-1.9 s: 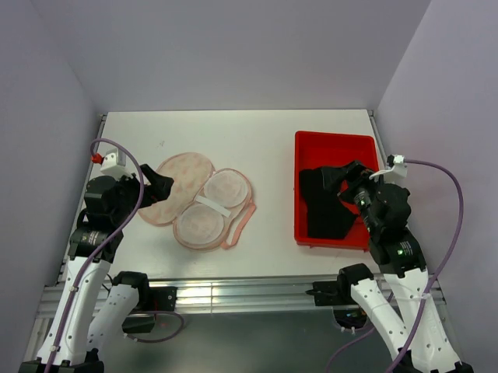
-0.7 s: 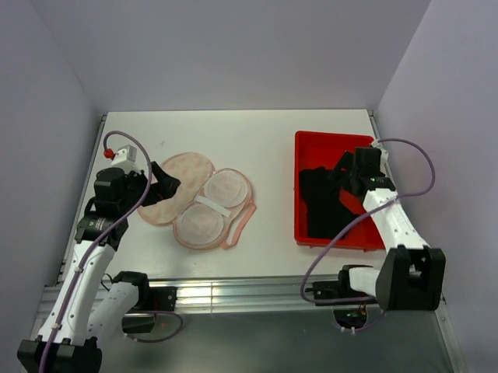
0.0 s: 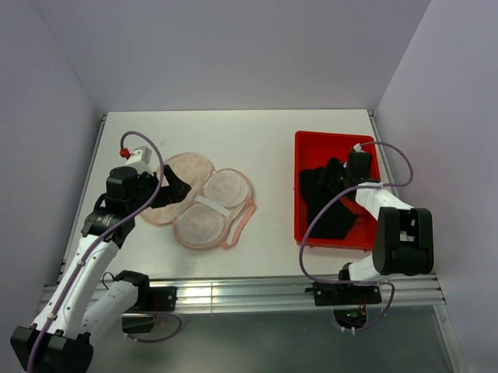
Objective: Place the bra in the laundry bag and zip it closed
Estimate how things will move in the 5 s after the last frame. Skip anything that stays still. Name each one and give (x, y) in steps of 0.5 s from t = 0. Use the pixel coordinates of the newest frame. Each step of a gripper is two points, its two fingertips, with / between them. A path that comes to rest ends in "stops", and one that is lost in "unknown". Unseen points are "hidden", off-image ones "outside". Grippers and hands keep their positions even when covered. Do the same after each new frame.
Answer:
black bra: (325, 204) (325, 203) (327, 196) (331, 172) (313, 160) (300, 158) (295, 156) (273, 163) (237, 177) (239, 189) (242, 185)
pink patterned mesh laundry bag: (197, 200) (197, 200) (197, 200) (197, 200) (197, 200) (199, 199) (214, 191) (219, 189) stops
robot's left gripper: (167, 191)/(189, 187) (167, 191)/(190, 187) (167, 192)/(189, 186) (163, 195)/(186, 187) (163, 226)/(178, 212) (176, 230)/(185, 220) (209, 224)/(213, 220) (211, 212)/(225, 200) (176, 198)/(191, 183) (165, 202)/(183, 187) (168, 202)/(186, 188)
robot's right gripper: (319, 182)/(339, 192) (315, 187)/(332, 196) (321, 193)/(321, 193) (337, 166)/(337, 166) (321, 157)/(321, 157) (300, 157)/(300, 157) (297, 153)/(297, 153) (274, 157)/(274, 157) (239, 170)/(239, 170) (242, 181)/(242, 181) (244, 171)/(248, 173)

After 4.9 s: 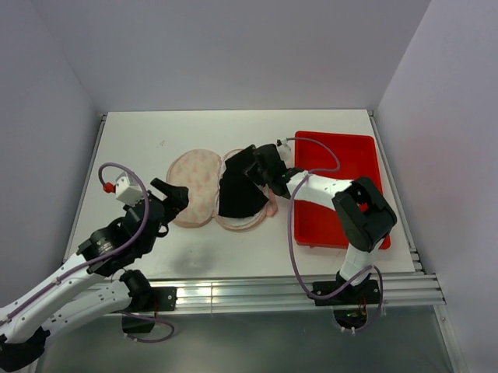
red plastic bin: (338, 190) (338, 190) (338, 191) (349, 192) (357, 192) stops
robot's left gripper: (167, 202)/(186, 188) (173, 201)/(192, 187) (184, 198)/(203, 184) (208, 181)/(226, 171) (225, 172)/(237, 169) (229, 188)/(240, 186) (229, 184)/(241, 181) (228, 180)/(242, 177) stops
robot's right gripper: (245, 171)/(247, 173) (243, 173)/(258, 182) (261, 161)/(277, 171) (280, 168)/(295, 179) (287, 166)/(301, 176) (285, 167)/(297, 174) (282, 168)/(292, 172) (277, 173)/(284, 176) (278, 181)/(283, 184) (277, 176)/(282, 179) (277, 173)/(281, 176)

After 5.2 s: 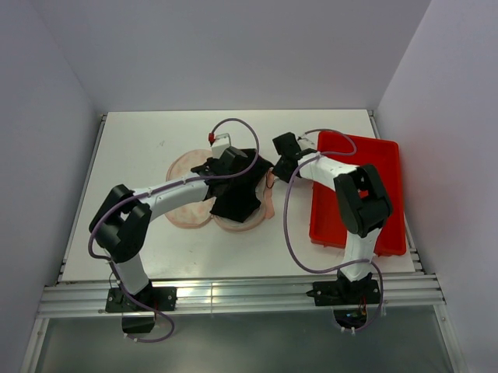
robot's left gripper: (226, 178)/(239, 175) (224, 178)/(237, 175) (223, 178)/(237, 175) (224, 178)/(237, 175) (222, 181)/(236, 178) (221, 183)/(235, 180) (215, 180)/(230, 176) (202, 181)/(217, 176) (193, 187)/(209, 180) (183, 193)/(200, 184) (157, 208)/(172, 194)
robot's right gripper: (277, 175)/(281, 178) (277, 175)/(281, 178) (277, 176)/(281, 178) (279, 177)/(280, 178) (280, 174)/(280, 174) (270, 161)/(270, 161) (248, 160)/(248, 160) (247, 174)/(247, 174) (246, 174)/(248, 175) (244, 166)/(248, 168) (247, 161)/(251, 162)

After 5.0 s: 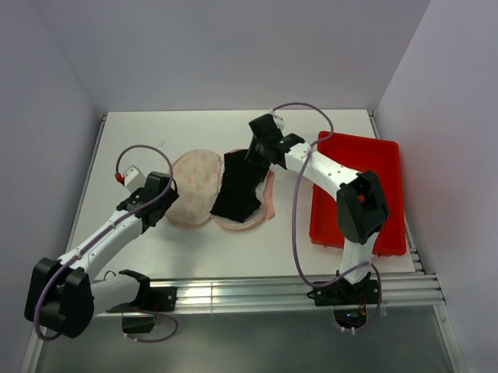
pink patterned mesh laundry bag: (219, 190) (219, 190) (219, 190) (218, 190) (215, 190) (214, 187) (222, 182) (231, 182) (235, 182) (236, 183) (235, 187)
robot's left gripper: (155, 209)/(169, 194) (153, 177)/(166, 168) (161, 182)/(172, 176) (166, 185)/(169, 184) (163, 185)/(163, 185) (164, 174)/(164, 174) (203, 148)/(203, 148) (242, 158)/(242, 158) (259, 177)/(259, 177) (259, 186)/(259, 186) (256, 197)/(256, 197)
robot's right gripper: (247, 159)/(251, 161) (262, 171)/(266, 172) (274, 172)/(277, 174) (276, 174)/(280, 175) (278, 182)/(281, 184) (267, 188)/(271, 189) (263, 184)/(266, 185) (261, 183)/(264, 184) (260, 182)/(263, 184) (262, 185)/(265, 186) (270, 173)/(274, 174)

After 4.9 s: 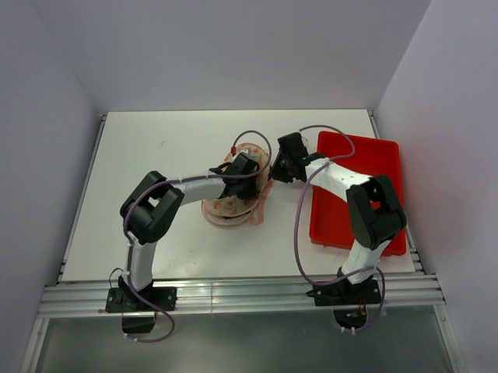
black bra: (236, 186) (234, 192) (227, 198) (224, 202) (228, 195) (228, 192) (225, 190) (224, 186) (225, 184) (223, 186) (221, 187)
pink patterned mesh laundry bag: (236, 186) (232, 192) (225, 199) (223, 203) (225, 195) (231, 190) (233, 187) (230, 181) (229, 180) (226, 182) (224, 184)
robot's left gripper: (258, 195)/(258, 195) (252, 202)/(252, 202) (240, 213)/(240, 213) (236, 214)/(236, 214) (228, 211)/(228, 211) (222, 194)/(222, 194) (217, 180)/(217, 180) (208, 177)/(212, 176) (199, 170)/(208, 168) (200, 193)/(202, 193) (197, 200)/(197, 200)
robot's right gripper: (270, 175)/(273, 177) (270, 171)/(274, 173) (251, 139)/(255, 140) (235, 163)/(237, 164) (244, 181)/(246, 182) (253, 203)/(254, 204) (224, 211)/(226, 211) (231, 193)/(237, 194) (253, 184)/(263, 187) (247, 186)/(259, 190) (240, 188)/(252, 193)

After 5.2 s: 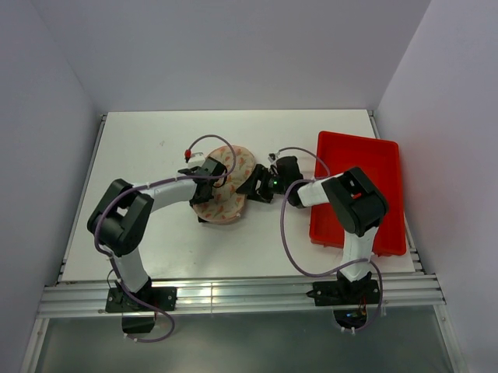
black bra: (220, 188) (222, 189) (223, 187) (224, 183) (225, 180) (229, 179) (232, 179) (231, 179) stops
pink patterned mesh laundry bag: (223, 185) (226, 186) (227, 185) (227, 180) (229, 177) (232, 176) (234, 176) (232, 176) stops
robot's left gripper: (198, 199)/(198, 199) (198, 197)/(198, 197) (200, 195)/(200, 195) (201, 193)/(201, 193) (200, 192)/(200, 192) (198, 180)/(209, 179) (213, 195)/(227, 194) (215, 208)/(233, 203) (214, 217)/(230, 206) (211, 209)/(225, 197) (209, 211)/(221, 197)
robot's right gripper: (237, 191)/(247, 197) (234, 193)/(243, 201) (227, 201)/(236, 209) (229, 203)/(235, 208) (234, 193)/(235, 193) (239, 195)/(239, 195) (235, 194)/(235, 194) stops

